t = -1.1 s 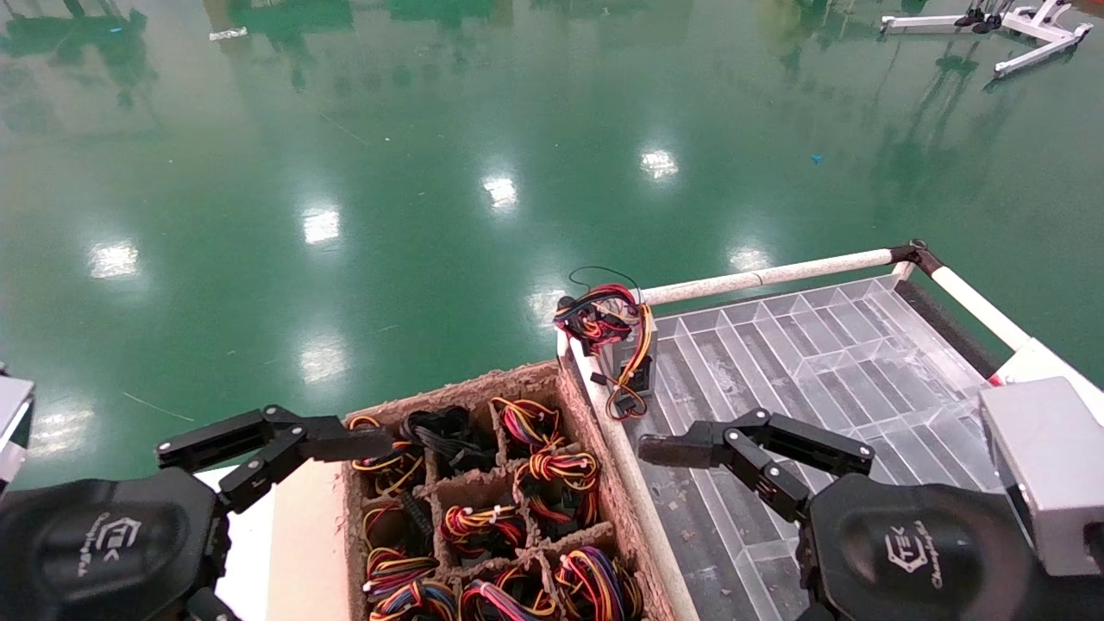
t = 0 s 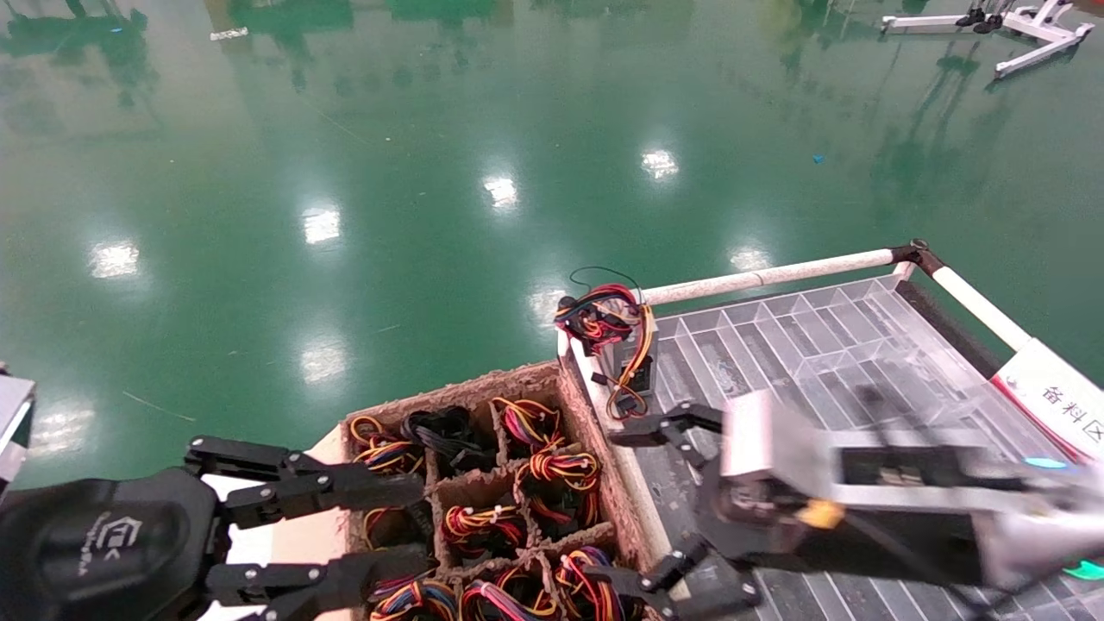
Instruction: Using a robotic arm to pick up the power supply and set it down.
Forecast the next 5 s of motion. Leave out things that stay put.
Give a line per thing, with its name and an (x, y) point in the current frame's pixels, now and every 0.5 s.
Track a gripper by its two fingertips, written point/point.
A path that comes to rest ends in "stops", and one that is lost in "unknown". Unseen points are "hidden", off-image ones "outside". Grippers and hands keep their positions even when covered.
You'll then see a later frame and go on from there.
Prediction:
grey power supply with coloured cables: (559, 495) (559, 495) (559, 495) (559, 494) (564, 467) (581, 352) (667, 332) (679, 401) (648, 397) (648, 391) (647, 384)
left gripper: (423, 490)/(431, 561) (427, 513)/(430, 542) (429, 514)/(431, 540) (422, 493)/(427, 557) (411, 461)/(410, 600) (394, 445)/(365, 619) stops
right gripper: (607, 433)/(583, 571) (587, 419)/(570, 522) (566, 434)/(558, 502) (563, 455)/(564, 485) (580, 417)/(578, 432) (625, 206)/(616, 229) (694, 200)/(687, 221) (686, 295)/(682, 312) (647, 317)/(643, 333) (651, 303)/(648, 317) (655, 289)/(652, 301)

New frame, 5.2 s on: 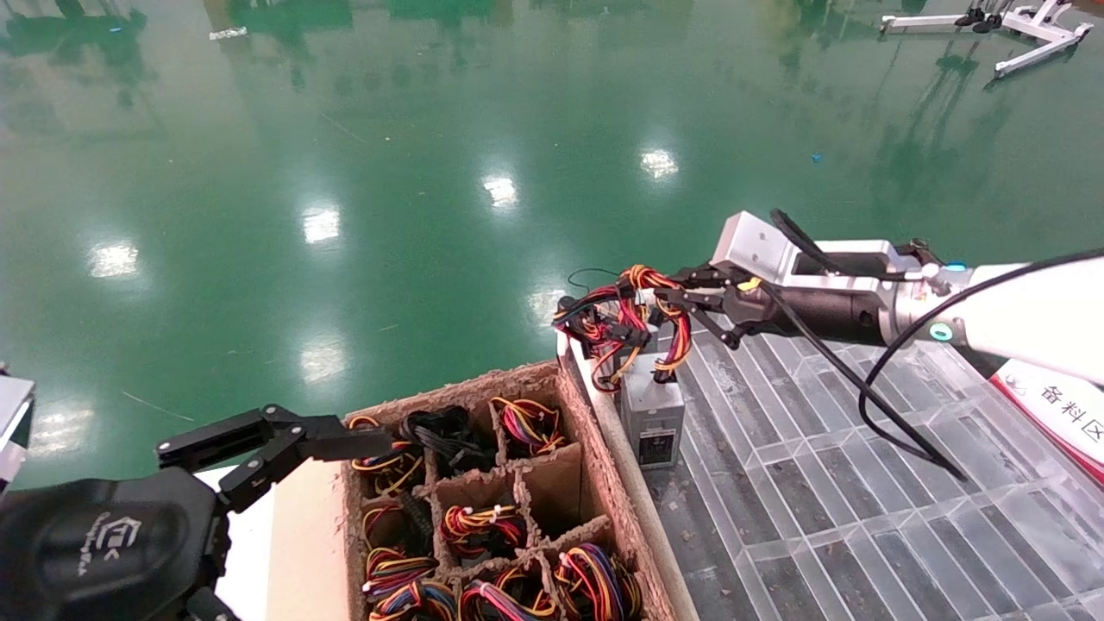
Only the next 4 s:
right gripper: (657, 283)/(654, 295) (660, 282)/(654, 309) (666, 277)/(652, 322) (681, 259)/(645, 328) (688, 255)/(640, 343) (678, 291)/(635, 400) (662, 356)/(646, 485) (646, 420)/(657, 570) (637, 459)/(664, 619)

